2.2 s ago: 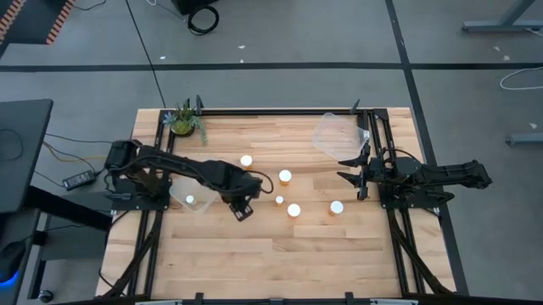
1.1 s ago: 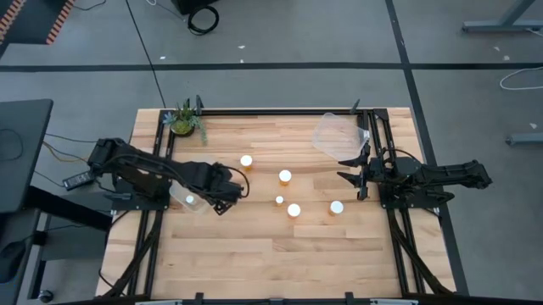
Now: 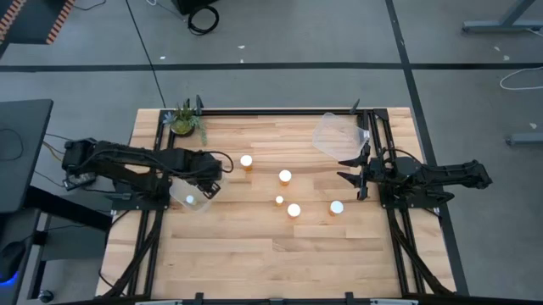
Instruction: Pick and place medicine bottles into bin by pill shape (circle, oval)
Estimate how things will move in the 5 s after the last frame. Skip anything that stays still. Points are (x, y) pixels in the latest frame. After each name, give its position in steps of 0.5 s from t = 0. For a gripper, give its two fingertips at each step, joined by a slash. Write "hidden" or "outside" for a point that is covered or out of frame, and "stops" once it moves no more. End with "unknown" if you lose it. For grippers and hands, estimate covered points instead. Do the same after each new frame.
robot's left gripper: (202, 177)/(207, 181) (200, 179)/(206, 183) (200, 181)/(206, 185) (195, 180)/(204, 186) (217, 171)/(225, 178) (245, 178)/(251, 188) (265, 189)/(270, 199) (272, 194)/(277, 206) (278, 192)/(281, 204) (280, 194)/(283, 204) (280, 196)/(282, 205)

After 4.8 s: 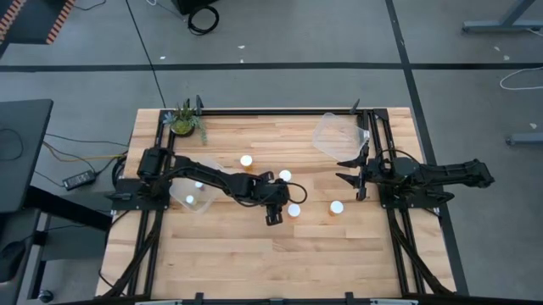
robot's left gripper: (280, 195)/(282, 205) (282, 197)/(283, 203) (266, 203)/(267, 209) (242, 195)/(244, 202) (231, 181)/(234, 188) (211, 175)/(214, 181) (202, 165)/(207, 170) (204, 165)/(210, 168) (203, 168)/(209, 171) (202, 167)/(210, 172) (204, 164)/(213, 170)

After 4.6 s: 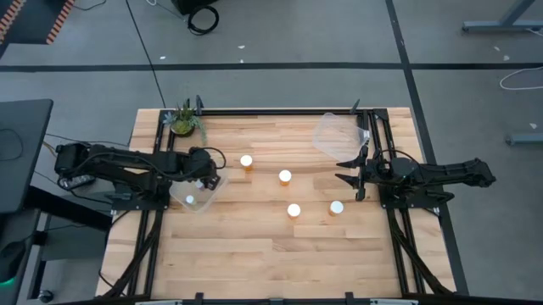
robot's left gripper: (202, 167)/(210, 172) (204, 161)/(213, 168) (201, 144)/(207, 150) (218, 138)/(220, 142) (220, 142)/(220, 143) (207, 138)/(207, 138) (213, 157)/(213, 157) (204, 158)/(204, 158) (207, 163)/(207, 163) (211, 169)/(211, 170) (211, 170)/(211, 171)
robot's right gripper: (335, 175)/(336, 165) (335, 175)/(336, 165) (335, 175)/(336, 165) (335, 174)/(336, 165) (335, 174)/(336, 165) (335, 174)/(336, 165) (335, 174)/(336, 165) (335, 174)/(336, 165) (335, 175)/(336, 165) (339, 162)/(341, 152) (334, 151)/(338, 142)

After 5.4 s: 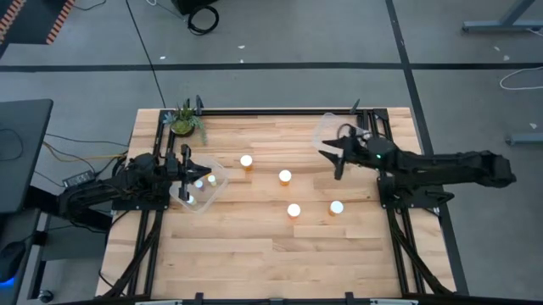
robot's right gripper: (318, 151)/(321, 143) (295, 161)/(297, 152) (286, 181)/(285, 167) (278, 187)/(277, 170) (281, 185)/(280, 168) (285, 184)/(285, 169) (284, 182)/(284, 171) (291, 166)/(293, 154) (308, 137)/(314, 126) (326, 128)/(334, 119) (328, 133)/(335, 125)

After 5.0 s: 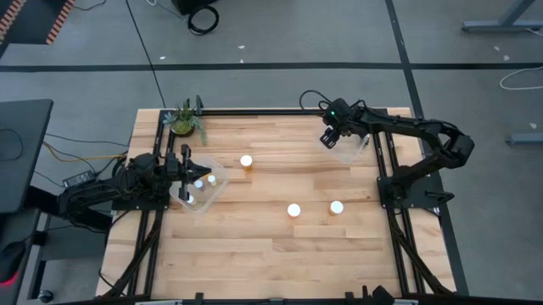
robot's right gripper: (328, 133)/(335, 125) (327, 137)/(334, 128) (325, 135)/(334, 126) (320, 130)/(329, 120) (299, 144)/(305, 132) (269, 157)/(270, 144) (252, 163)/(252, 150) (239, 170)/(238, 156) (239, 168)/(238, 153) (241, 170)/(241, 153) (247, 167)/(246, 154)

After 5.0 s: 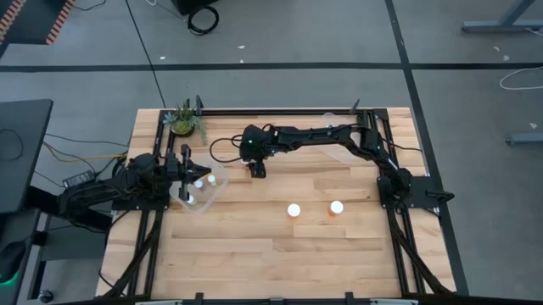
large orange pill bottle: (247, 162) (248, 160) (255, 154) (270, 152) (292, 148) (314, 136) (322, 127) hidden hidden hidden hidden
robot's right gripper: (247, 167)/(246, 154) (247, 165)/(246, 153) (256, 158)/(256, 146) (268, 160)/(268, 148) (293, 156)/(294, 144) (314, 137)/(320, 126) (322, 128)/(329, 118) (330, 124)/(339, 115) (337, 125)/(346, 118) stops

